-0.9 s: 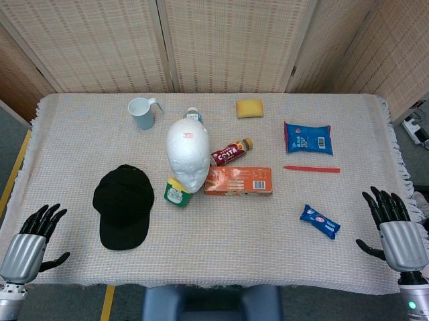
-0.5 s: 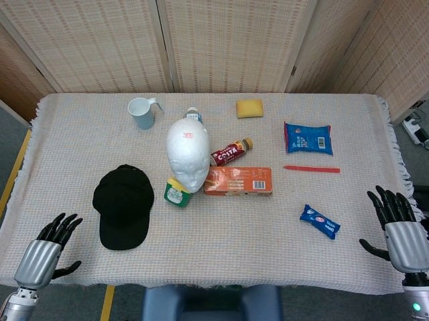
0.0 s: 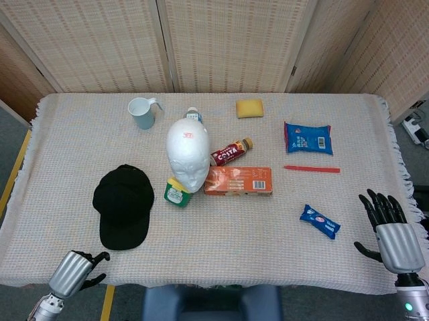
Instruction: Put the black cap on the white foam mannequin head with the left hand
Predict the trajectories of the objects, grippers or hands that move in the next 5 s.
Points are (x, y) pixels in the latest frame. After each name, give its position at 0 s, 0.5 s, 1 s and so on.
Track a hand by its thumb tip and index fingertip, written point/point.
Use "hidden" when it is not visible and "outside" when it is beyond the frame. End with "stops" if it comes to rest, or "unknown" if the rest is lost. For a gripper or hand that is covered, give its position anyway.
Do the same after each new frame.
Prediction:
black cap: (123, 206) (123, 206) (123, 206) (124, 203) (122, 193) (115, 183) (103, 147) (134, 118) (178, 128) (185, 156) (186, 156)
left robot hand: (105, 275)/(108, 259) (120, 263)/(123, 253) (121, 252)/(123, 243) (118, 241)/(120, 233) (107, 228)/(108, 218) (90, 212)/(87, 203) (71, 181)/(68, 174) (101, 152)/(97, 146) (145, 156)/(143, 149) (158, 185)/(156, 177) (150, 196)/(141, 160)
right robot hand: (355, 243)/(359, 195) (355, 242)/(359, 195) (356, 241)/(361, 193) (357, 241)/(361, 193) (356, 243)/(359, 195) (354, 245)/(355, 197) (354, 247)/(356, 198) (357, 247)/(359, 197) (366, 243)/(372, 193) stops

